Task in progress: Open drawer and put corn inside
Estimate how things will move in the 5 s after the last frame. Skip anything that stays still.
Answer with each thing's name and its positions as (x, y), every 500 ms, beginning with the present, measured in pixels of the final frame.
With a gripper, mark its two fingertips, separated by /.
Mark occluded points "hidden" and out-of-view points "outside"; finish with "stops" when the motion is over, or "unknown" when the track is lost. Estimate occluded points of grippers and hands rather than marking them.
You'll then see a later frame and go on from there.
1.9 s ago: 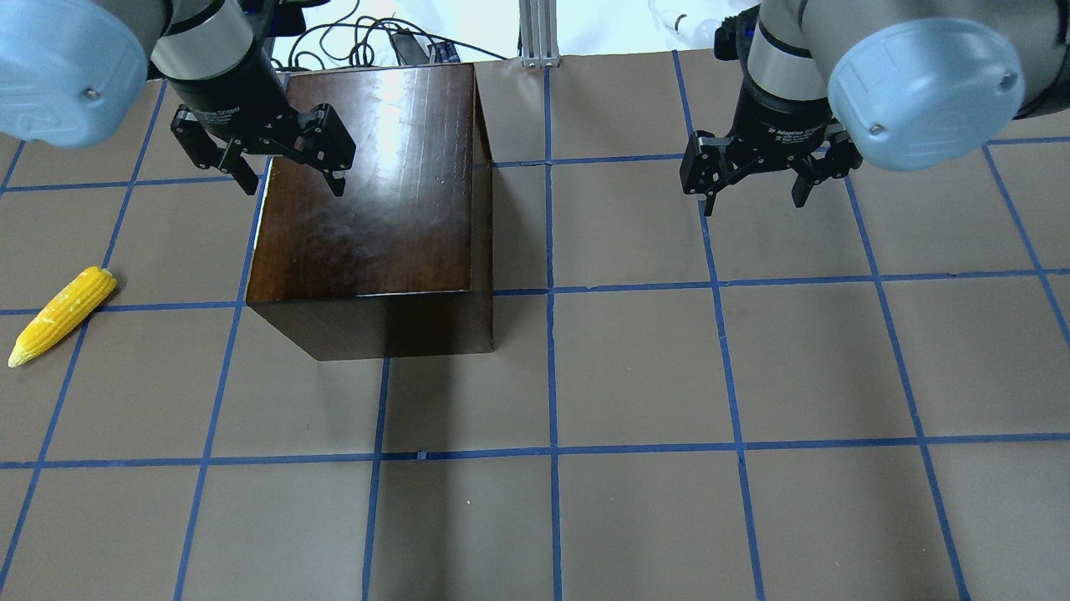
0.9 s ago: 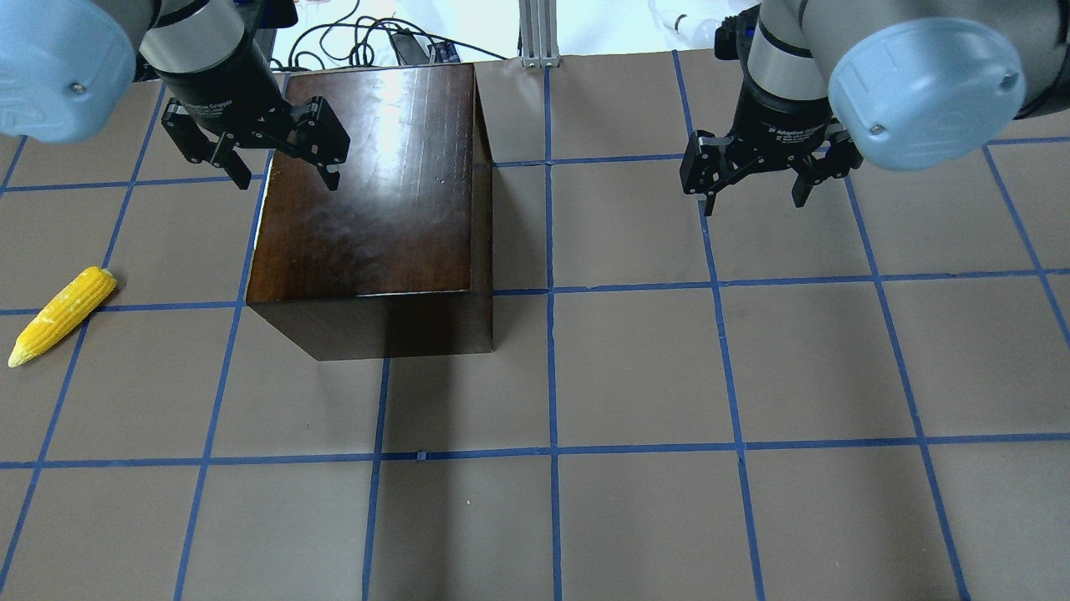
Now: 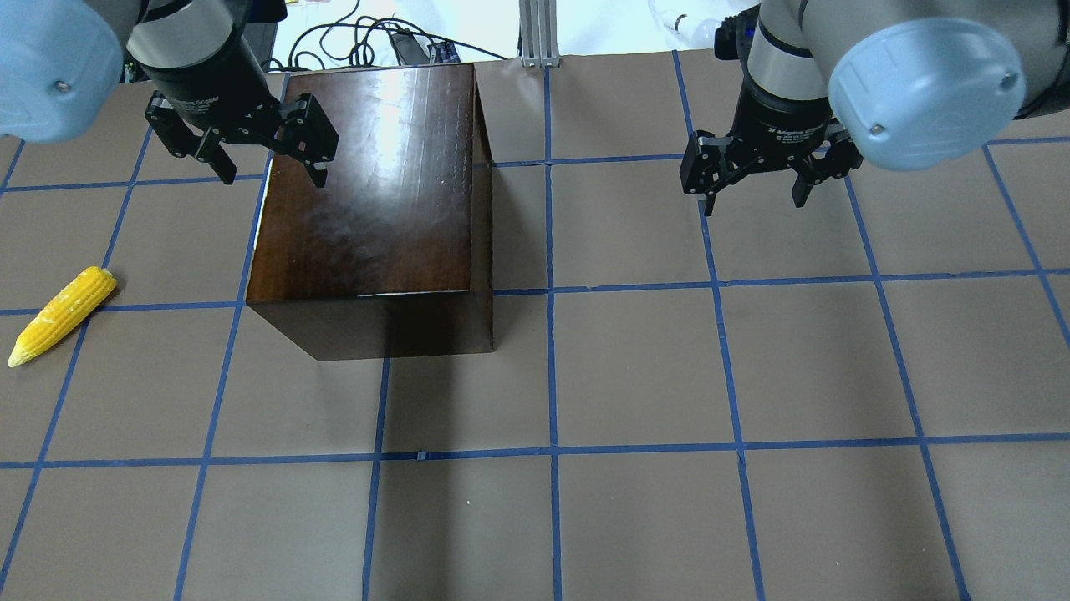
robot's left gripper: (238, 178)/(321, 180) (209, 172)/(292, 170) (132, 149)/(210, 135) (103, 159)/(169, 144) (143, 176)/(195, 161) (175, 188)/(222, 172) (201, 204)/(244, 187) (223, 207)/(263, 189) (234, 217)/(273, 200) (240, 225)/(278, 208) (242, 229)/(280, 212)

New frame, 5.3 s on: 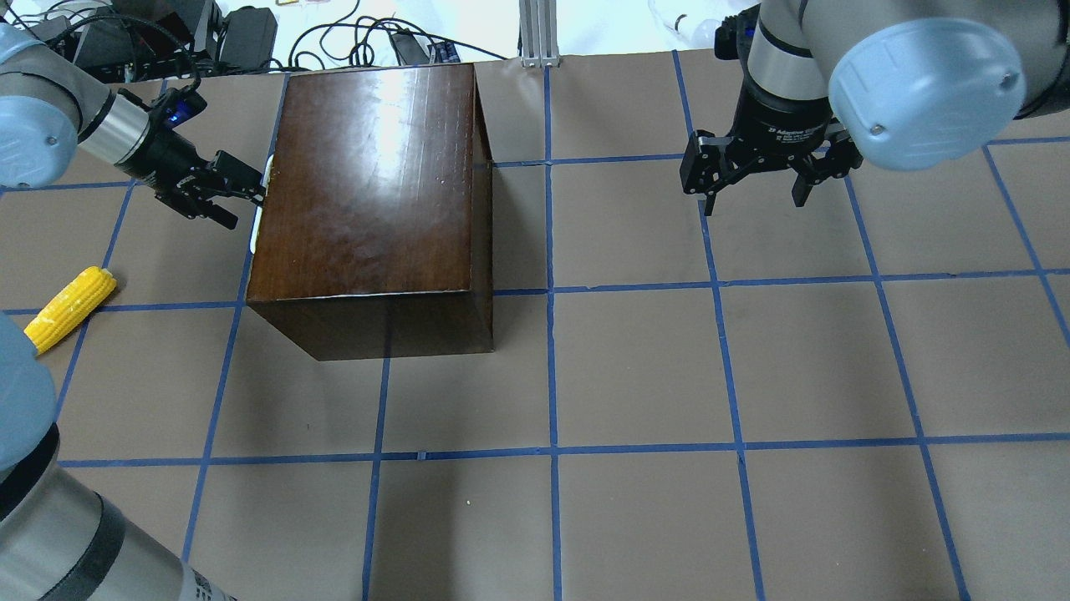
wooden drawer with handle: (339, 210) (335, 210) (331, 210) (328, 210) (325, 210) (314, 211) (303, 212) (288, 213) (271, 215) (251, 217) (235, 219)
robot's left gripper: (239, 224)/(277, 209) (233, 220)/(271, 206) (230, 220)/(268, 206) (227, 219)/(264, 208) (220, 219)/(259, 210) (212, 220)/(251, 211) (198, 223)/(236, 216) (184, 219)/(222, 214) (170, 217)/(209, 214) (146, 221)/(184, 220) (128, 222)/(165, 224)

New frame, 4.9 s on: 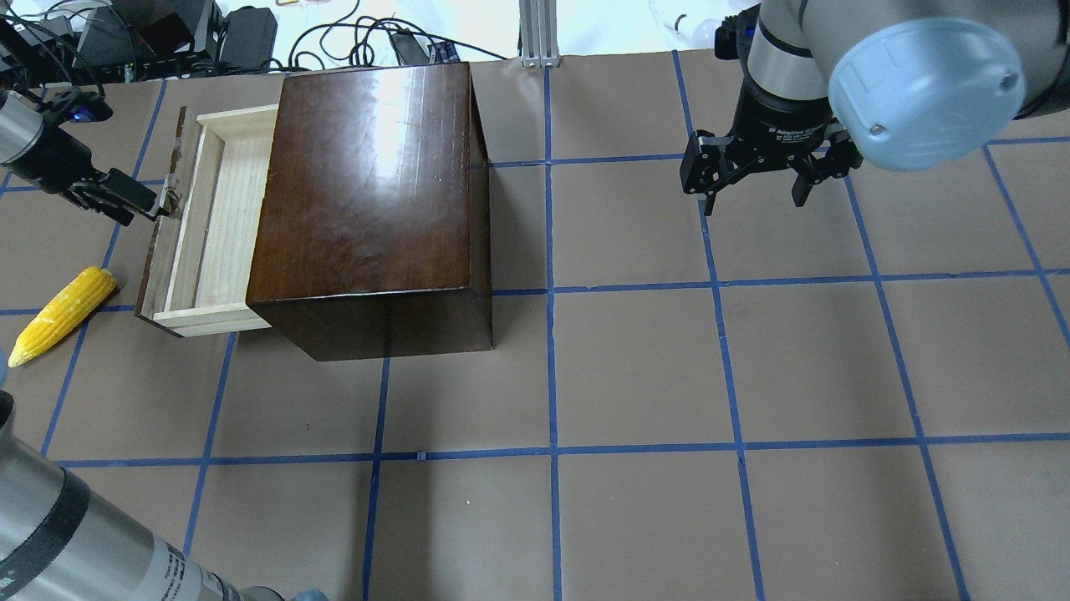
yellow corn cob: (64, 314) (64, 314) (64, 314) (64, 314) (64, 314) (64, 314) (64, 314) (64, 314) (64, 315) (66, 316) (55, 278)
robot's left gripper: (132, 221)/(169, 223) (114, 215)/(151, 217) (28, 210)/(71, 212) outside/(16, 240) outside (7, 287)/(30, 315) (27, 302)/(54, 334) (34, 302)/(63, 334) (44, 306)/(71, 336) (54, 315)/(70, 333) (48, 282)/(55, 291)

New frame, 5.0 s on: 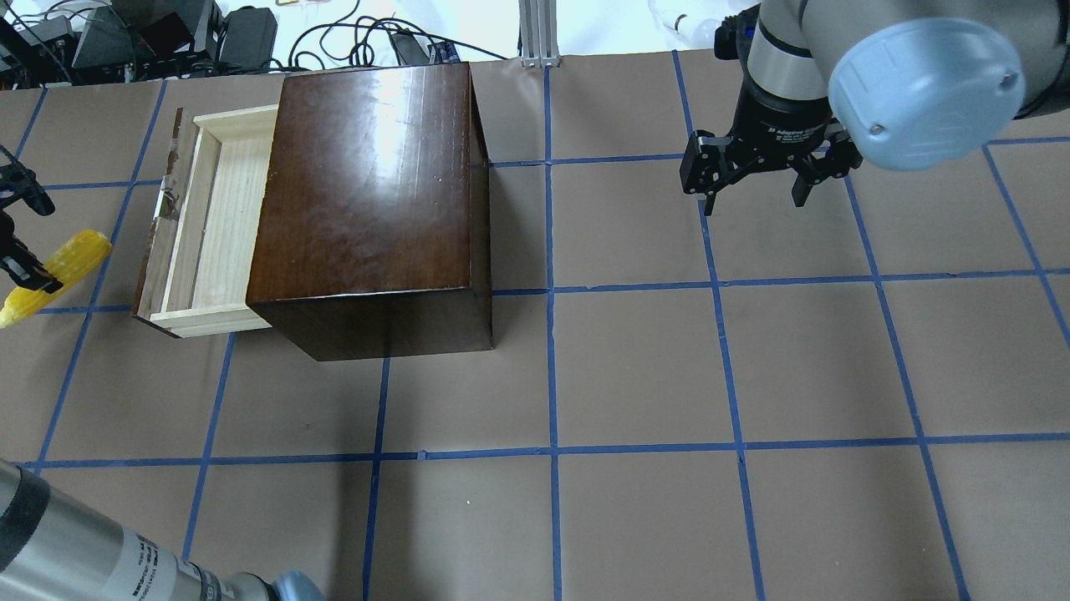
yellow corn cob: (55, 277) (29, 203) (51, 153) (118, 135) (162, 150) (194, 175) (226, 199) (227, 200) (236, 214) stops
robot's left gripper: (47, 281)/(55, 290) (9, 210)/(19, 219) (38, 156)/(52, 163) (109, 137)/(126, 140) (181, 161)/(197, 161) (212, 201)/(227, 201) (220, 208)/(234, 207) (213, 206)/(243, 205) (188, 186)/(249, 184) (171, 157)/(238, 156) (216, 144)/(291, 140)

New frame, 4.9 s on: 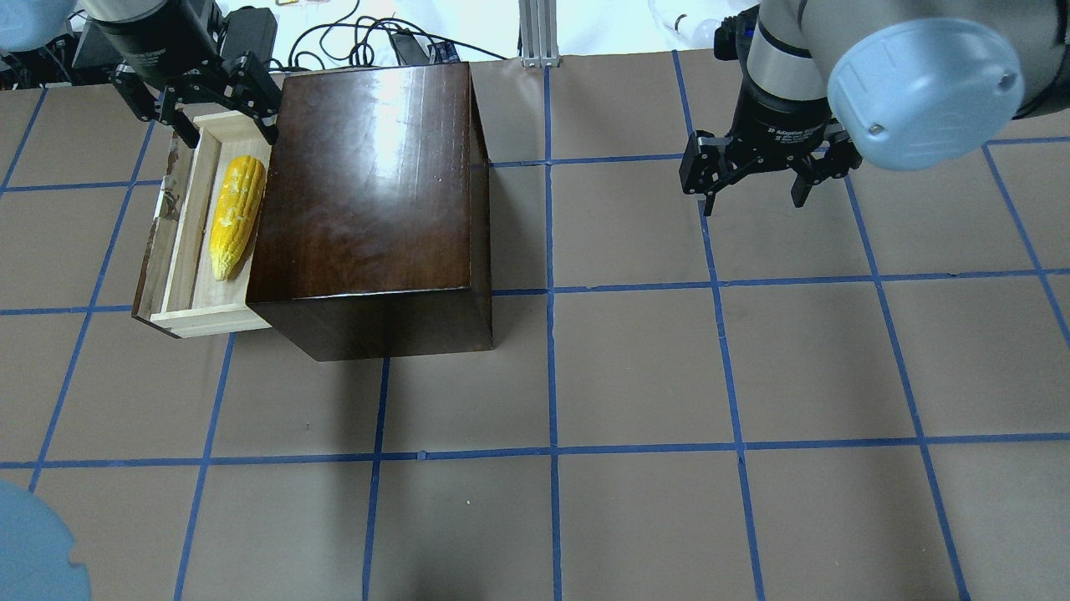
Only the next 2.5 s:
robot's left gripper: (202, 143)/(275, 139) (243, 164)/(319, 162) (263, 196)/(339, 195) stops

